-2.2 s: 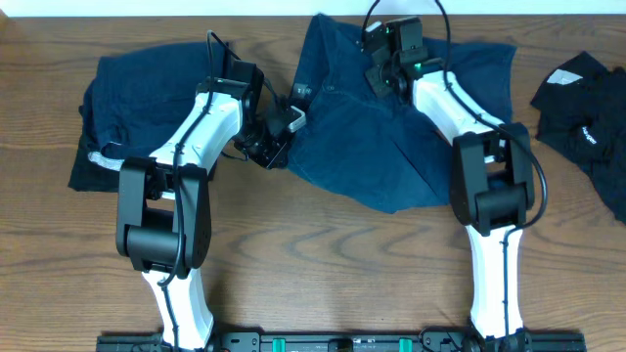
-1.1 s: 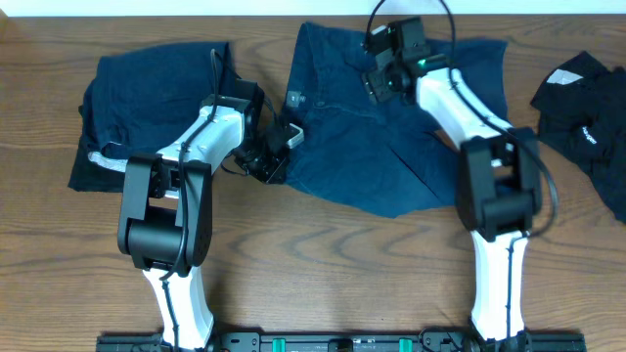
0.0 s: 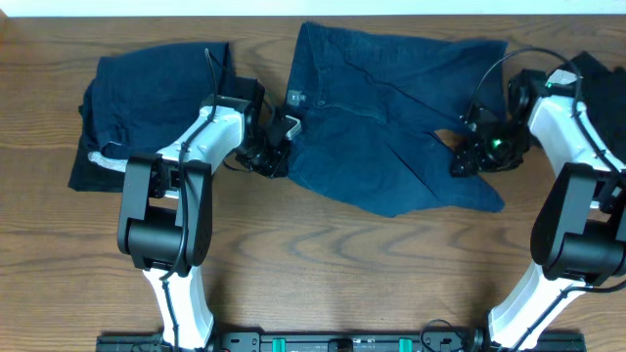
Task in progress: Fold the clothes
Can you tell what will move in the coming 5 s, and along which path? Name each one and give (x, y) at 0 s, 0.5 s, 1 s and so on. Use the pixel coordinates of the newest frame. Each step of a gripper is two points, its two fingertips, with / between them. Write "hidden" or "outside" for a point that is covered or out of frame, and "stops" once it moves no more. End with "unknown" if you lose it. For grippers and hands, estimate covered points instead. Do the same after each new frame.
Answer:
navy blue shorts: (388, 119) (388, 119) (391, 111) (395, 103) (394, 97) (392, 96) (391, 96) (391, 96) (391, 96) (389, 92) (386, 90)
robot's right gripper: (453, 174)/(478, 170) (466, 176)/(466, 176) (479, 132)/(479, 132) (492, 98)/(492, 98) (479, 96)/(479, 96) (479, 83)/(517, 83) (507, 143)/(535, 157) (488, 142)/(510, 149) (490, 147)/(490, 147) (520, 96)/(520, 96) (489, 84)/(489, 84)

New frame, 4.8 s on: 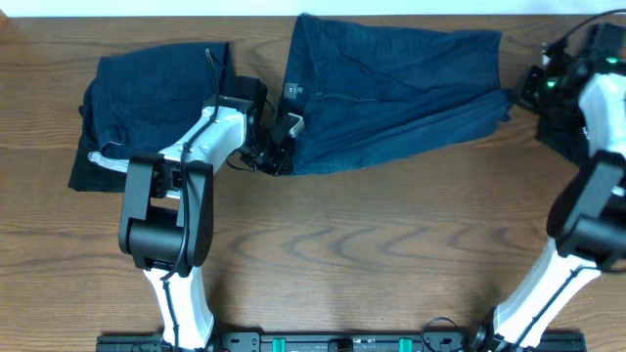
navy blue shorts: (388, 91) (383, 88) (381, 88) (381, 88) (381, 87) (380, 86) (383, 90) (389, 98) (395, 107) stops
robot's right gripper: (509, 95)/(509, 95) (474, 64)/(488, 67) (504, 91)/(531, 106) (480, 130)/(495, 136) (459, 122)/(474, 125) (475, 134)/(475, 134) (499, 112)/(499, 112) (503, 159)/(503, 159) (493, 197)/(500, 201) (487, 173)/(520, 190) (473, 171)/(502, 185)

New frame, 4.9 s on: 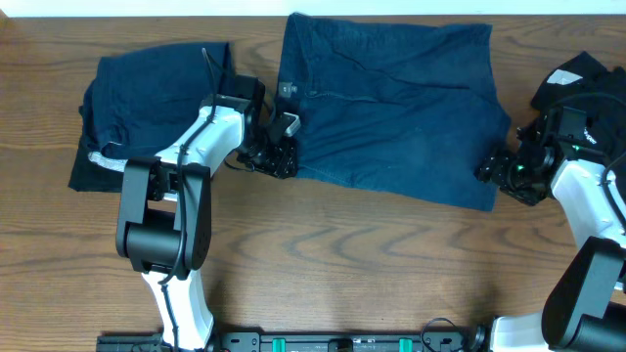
robot's left gripper: (276, 168)/(294, 173) (277, 167)/(299, 172) (286, 168)/(290, 169) (287, 163)/(288, 163) (281, 149)/(282, 149) (280, 148)/(281, 149) (280, 148)/(281, 149) (280, 148)/(281, 149) (280, 148)/(281, 148) (280, 147)/(282, 147) (265, 140)/(276, 142)
robot's right gripper: (476, 172)/(504, 186) (451, 175)/(482, 183) (438, 176)/(465, 179) (444, 176)/(471, 179) (467, 177)/(493, 185) (491, 171)/(512, 184) (486, 174)/(503, 185) (477, 172)/(480, 174) (461, 164)/(470, 168) (460, 162)/(470, 166) (468, 165)/(477, 168)

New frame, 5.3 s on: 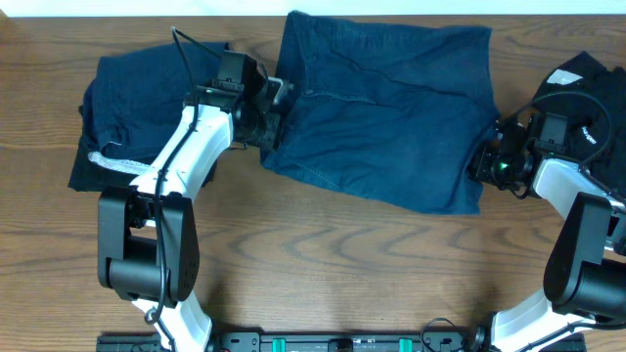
robot's left gripper: (261, 129)/(282, 132) (262, 114)/(282, 117) (249, 118)/(269, 118) (269, 112)/(288, 111) (279, 123)/(297, 123) (287, 130)/(295, 130) (275, 125)/(277, 125) (269, 120)/(269, 120) (265, 123)/(266, 123) (252, 132)/(269, 129) (240, 143)/(266, 138)
robot's right gripper: (468, 165)/(477, 168) (468, 165)/(477, 168) (467, 164)/(478, 168) (469, 163)/(480, 167) (469, 163)/(480, 167) (468, 163)/(480, 167) (469, 163)/(480, 167) (469, 163)/(480, 167) (469, 163)/(480, 167) (464, 157)/(491, 167) (462, 152)/(503, 168)

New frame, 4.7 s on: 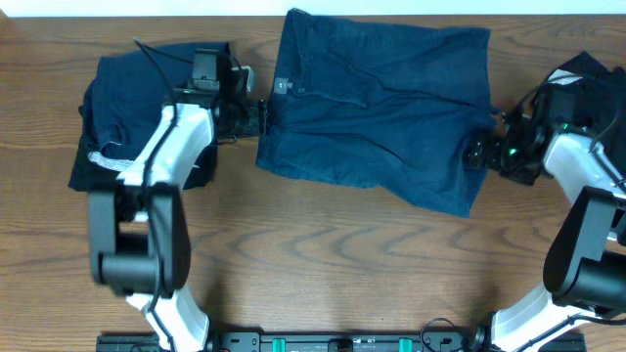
robot's left gripper: (244, 125)/(270, 121) (240, 139)/(267, 134) (241, 136)/(267, 131) (241, 139)/(267, 133) (241, 139)/(267, 133) (241, 136)/(267, 131) (241, 135)/(267, 129) (241, 137)/(267, 132) (245, 141)/(272, 136) stops
robot's right gripper: (465, 156)/(502, 170) (439, 165)/(482, 179) (438, 170)/(444, 171) (467, 181)/(473, 182) (504, 177)/(514, 181) (481, 170)/(511, 189) (452, 195)/(486, 210) (471, 209)/(480, 213) (511, 192)/(518, 196) (484, 188)/(510, 207) (465, 201)/(493, 218)

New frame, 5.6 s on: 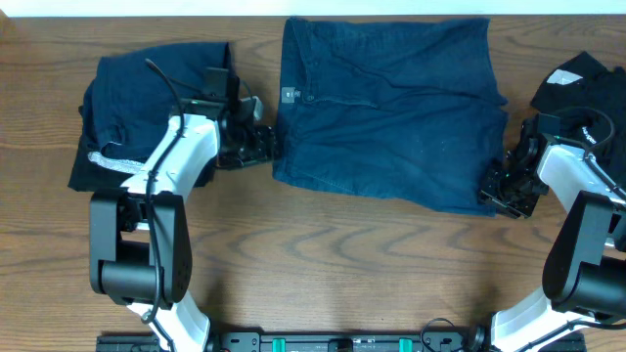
navy blue shorts: (390, 111) (390, 111) (390, 111) (391, 111) (392, 111) (393, 111) (393, 111) (393, 111) (392, 119) (388, 127) (385, 132)
robot's left gripper: (255, 161)/(281, 155) (271, 179)/(300, 172) (268, 179)/(296, 173) (276, 177)/(287, 174) (279, 178)/(284, 176) (277, 184)/(293, 181) (277, 180)/(294, 177) (286, 179)/(287, 179) (286, 180)/(287, 180) (270, 212)/(292, 209) (282, 138)/(303, 138)
robot's right gripper: (481, 202)/(495, 210) (481, 201)/(496, 210) (466, 205)/(503, 227) (477, 207)/(478, 208) (478, 205)/(484, 209) (474, 202)/(492, 213) (483, 206)/(491, 210) (490, 203)/(490, 203) (493, 203)/(493, 203) (478, 204)/(507, 219) (486, 130)/(521, 145)

